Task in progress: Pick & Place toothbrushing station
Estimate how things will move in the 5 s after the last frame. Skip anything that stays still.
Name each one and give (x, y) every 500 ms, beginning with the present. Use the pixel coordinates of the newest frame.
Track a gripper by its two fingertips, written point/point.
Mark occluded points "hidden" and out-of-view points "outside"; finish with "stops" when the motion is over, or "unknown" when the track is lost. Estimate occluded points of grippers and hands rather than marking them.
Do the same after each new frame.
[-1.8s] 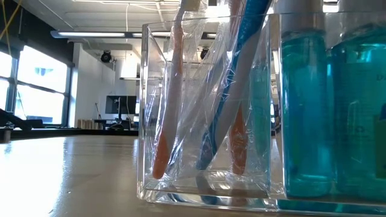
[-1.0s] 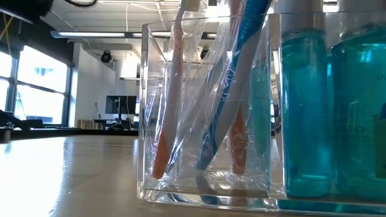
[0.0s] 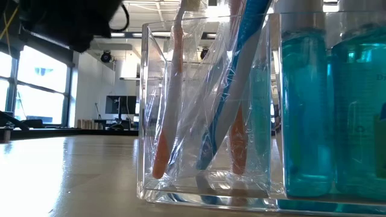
wrapped green toothbrush: hidden hidden hidden hidden hidden (174, 6) (183, 28) (193, 54) (204, 81) stops

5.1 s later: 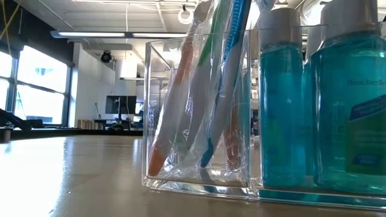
left gripper: outside outside (168, 81)/(179, 75) (173, 105)/(186, 99) (172, 119)/(185, 113) (171, 121)/(185, 115) (171, 123)/(184, 117) (166, 127)/(179, 122) stops
right gripper: outside outside outside (261, 105)/(277, 107) (258, 112)/(276, 113) (255, 119)/(273, 121) (252, 127)/(267, 128) (252, 133)/(262, 133) (254, 135)/(259, 135) (254, 135)/(258, 135) (254, 132)/(258, 132)

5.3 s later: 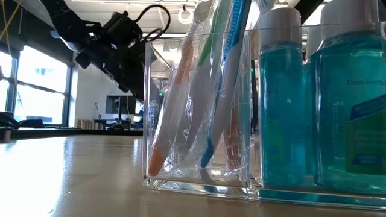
wrapped blue toothbrush: hidden hidden (252, 21) (251, 23) (247, 23) (244, 21) (242, 20) (241, 20) (241, 20) (221, 16) (189, 10)
left gripper: (166, 127)/(179, 121) (177, 80)/(183, 71) (188, 33)/(186, 21) (192, 24)/(190, 5) (193, 20)/(193, 4) (192, 18)/(196, 2) (192, 20)/(197, 6) (194, 17)/(197, 8) (194, 18)/(197, 8) outside outside
right gripper: (253, 129)/(258, 129) (256, 88)/(261, 90) (259, 48)/(264, 51) (261, 34)/(265, 37) (259, 32)/(264, 36) (258, 30)/(262, 33) (257, 29)/(262, 33) (257, 29)/(262, 33) (258, 25)/(264, 37) (262, 24)/(268, 37) (265, 24)/(273, 36)

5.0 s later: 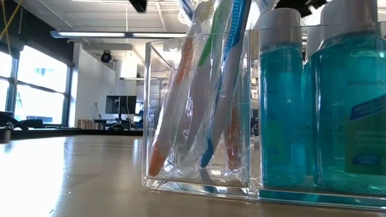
clear acrylic organizer: (268, 115) (268, 115) (268, 115) (265, 113) (256, 111) (246, 110) (236, 108) stops
wrapped green toothbrush: (203, 78) (203, 78) (207, 80) (201, 81) (188, 83) (175, 86) (162, 89) stops
wrapped blue toothbrush: (189, 10) (180, 2) (204, 27) (190, 52) (178, 67) (166, 77) (153, 87) stops
right gripper: (265, 24)/(273, 36) (273, 25)/(281, 36) outside outside outside outside outside outside outside outside outside

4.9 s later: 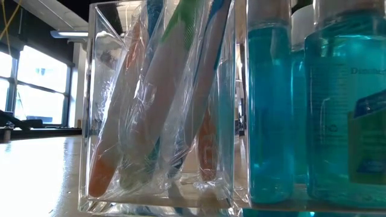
left gripper: outside (160, 21)/(169, 12) (158, 39)/(168, 29) (154, 45)/(163, 35) outside outside outside outside (156, 39)/(164, 33) stops

